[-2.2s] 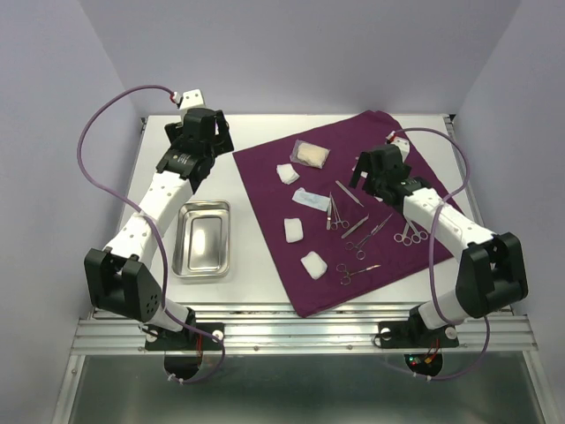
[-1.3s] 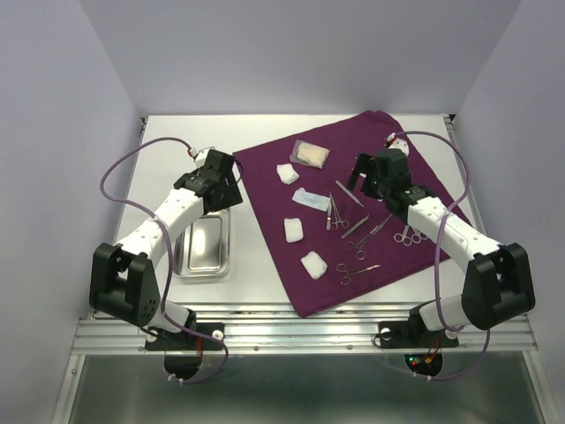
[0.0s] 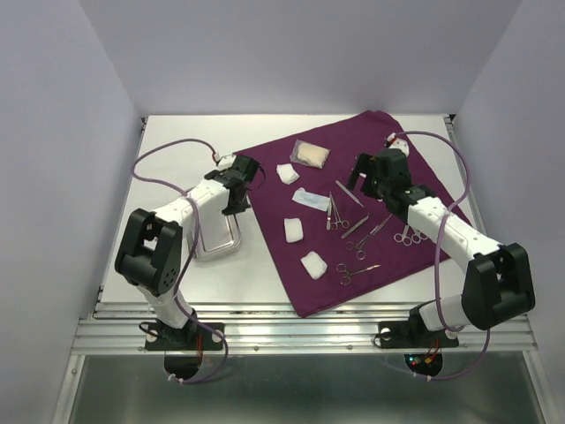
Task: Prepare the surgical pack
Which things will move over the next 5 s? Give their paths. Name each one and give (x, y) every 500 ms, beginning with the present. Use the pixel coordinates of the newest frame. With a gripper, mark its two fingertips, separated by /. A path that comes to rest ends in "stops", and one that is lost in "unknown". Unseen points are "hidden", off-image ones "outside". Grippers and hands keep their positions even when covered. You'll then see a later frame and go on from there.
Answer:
steel tray: (212, 222) (231, 202) (240, 201) (248, 201) (253, 202) stops
steel tweezers: (355, 227) (355, 227) (355, 227) (355, 227) (355, 227) (354, 226) (353, 225) (355, 226) (357, 226) (341, 222) (320, 218)
left gripper: (228, 214)/(244, 210) (249, 199)/(261, 197) (258, 200)/(270, 199) (267, 201)/(279, 201) (274, 200)/(295, 201) (270, 183)/(293, 183) stops
right gripper: (349, 188)/(366, 195) (350, 188)/(368, 196) (352, 189)/(370, 196) (354, 189)/(372, 197) (364, 216)/(378, 226) (358, 221)/(370, 230) (356, 220)/(365, 227) (356, 221)/(362, 225) (356, 221)/(361, 222) (339, 215)/(345, 217) (317, 211)/(325, 213)

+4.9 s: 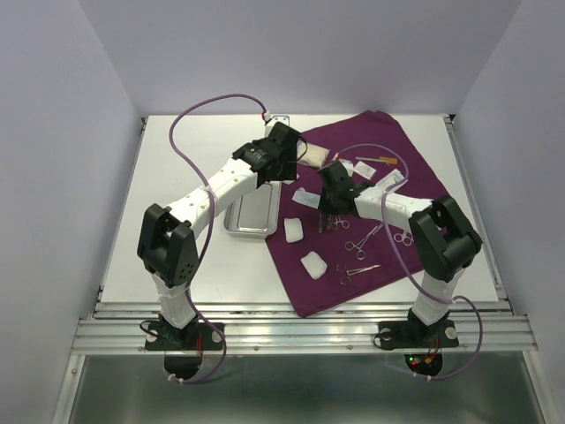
steel tweezers: (321, 218) (318, 219) (318, 219) (317, 218) (316, 217) (314, 209) (268, 206) (268, 214) (270, 212) stops
left gripper: (269, 180)/(292, 180) (276, 189)/(298, 189) (299, 210)/(317, 211) (311, 218)/(323, 219) (314, 217)/(320, 218) (313, 208)/(319, 210) (267, 193)/(273, 194) (267, 212)/(273, 213) (264, 210)/(276, 211) (281, 201)/(299, 203) (312, 195)/(329, 197)
right gripper: (319, 211)/(325, 213) (329, 201)/(343, 206) (360, 189)/(376, 199) (371, 191)/(387, 201) (372, 194)/(387, 203) stops

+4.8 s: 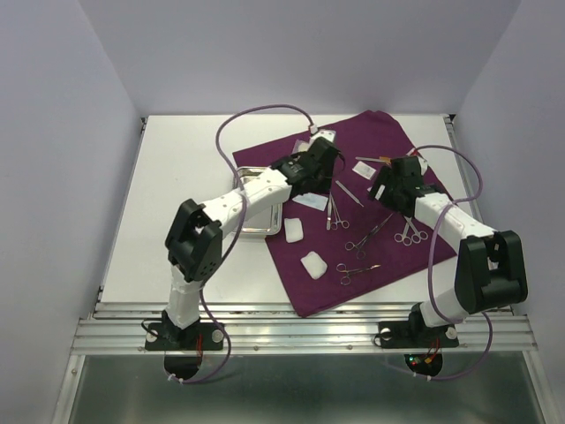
flat steel forceps: (329, 214) (329, 214) (329, 214) (328, 214) (326, 208) (320, 201) (304, 203) (288, 204) (275, 206) hidden hidden
left gripper: (310, 192)/(328, 193) (316, 201)/(332, 202) (323, 210)/(336, 210) (325, 212)/(333, 213) (324, 205)/(330, 206) (320, 195)/(327, 195) (312, 191)/(324, 192) (305, 188)/(320, 189) (308, 189)/(327, 190) (324, 200)/(342, 201) (331, 211)/(343, 212)

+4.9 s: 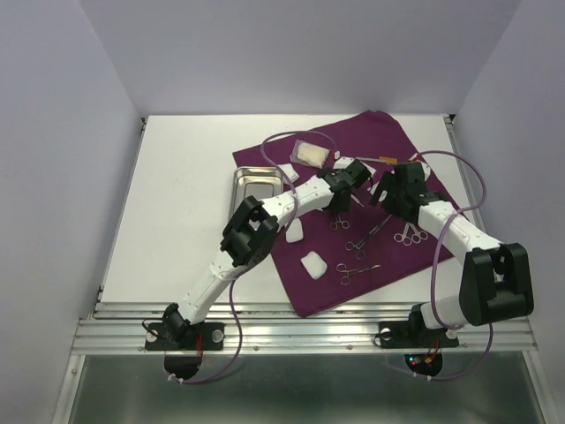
small ring-handled clamp: (337, 215) (334, 215) (334, 209) (311, 203) (262, 201) (247, 207) (248, 214) stops
left gripper: (330, 211)/(344, 212) (332, 212)/(337, 212) (331, 205)/(337, 206) (309, 199)/(315, 200) (260, 197)/(266, 198) (245, 201)/(252, 201) (242, 201)/(260, 204) (289, 172)/(308, 174) (291, 186)/(310, 189) (292, 190)/(305, 193) (296, 190)/(302, 192)

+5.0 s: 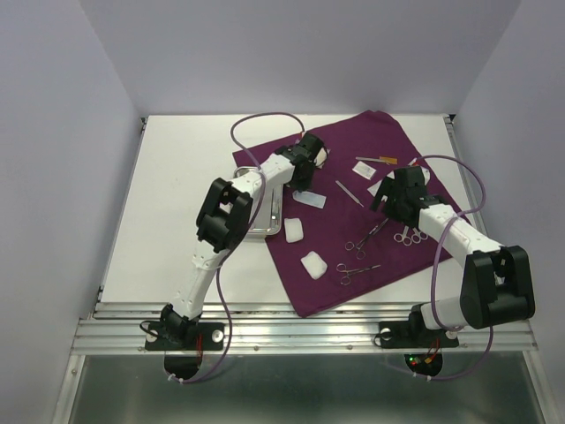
pale blue flat packet: (308, 198) (285, 172) (266, 171) (258, 181) stops
slim steel scalpel handle: (350, 193) (350, 193) (350, 193) (350, 193) (350, 193) (350, 193) (350, 193) (346, 195) (337, 202) (328, 209) (323, 213)
left gripper: (296, 190)/(302, 192) (270, 165)/(277, 166) (252, 164)/(259, 165) (242, 170)/(257, 170) (243, 163)/(264, 163) (247, 161)/(269, 161) (253, 164)/(273, 164) (263, 170)/(283, 170) (280, 181)/(300, 182) (297, 193)/(317, 194) (308, 200)/(327, 202)
right gripper: (373, 209)/(388, 217) (373, 209)/(388, 217) (372, 208)/(388, 216) (371, 206)/(387, 214) (359, 191)/(375, 197) (344, 193)/(360, 196) (345, 193)/(355, 194) (350, 194)/(357, 195) (357, 198)/(367, 202) (365, 203)/(378, 210) (369, 206)/(385, 214)

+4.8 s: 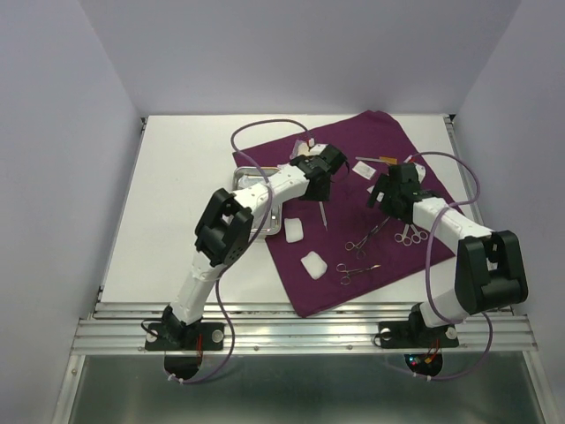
slim steel scalpel handle: (322, 213) (323, 213) (324, 213) (325, 213) (327, 213) (328, 213) (328, 213) (328, 213) (323, 212) (300, 209) (277, 207)
left gripper: (307, 200)/(327, 201) (310, 202)/(329, 203) (313, 204)/(331, 205) (315, 206)/(333, 207) (318, 208)/(335, 209) (321, 210)/(337, 211) (324, 211)/(337, 212) (326, 213)/(332, 214) (321, 211)/(327, 212) (298, 207)/(304, 208) (275, 203)/(281, 204)

